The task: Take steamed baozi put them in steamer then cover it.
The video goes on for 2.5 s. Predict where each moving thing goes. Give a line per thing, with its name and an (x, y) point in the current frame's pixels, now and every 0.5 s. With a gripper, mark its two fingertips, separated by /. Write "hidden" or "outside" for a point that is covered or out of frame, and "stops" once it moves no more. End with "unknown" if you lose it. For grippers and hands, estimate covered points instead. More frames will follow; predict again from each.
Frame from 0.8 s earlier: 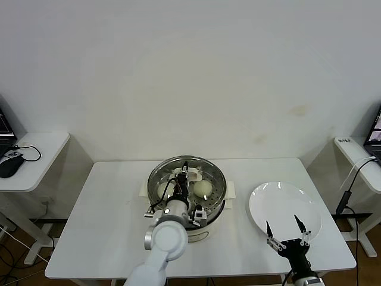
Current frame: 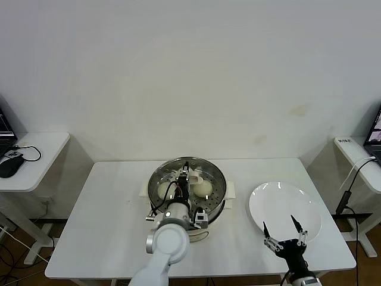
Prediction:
robot's left gripper: (188, 164)/(188, 167) (187, 161)/(188, 175) (181, 167)/(186, 185) (139, 180)/(166, 193) (104, 218)/(134, 221) unknown
robot's right gripper: (294, 218)/(268, 223) (293, 218)/(266, 223) (291, 219)/(264, 225) (285, 223)/(259, 229) (283, 234)/(257, 241) unknown

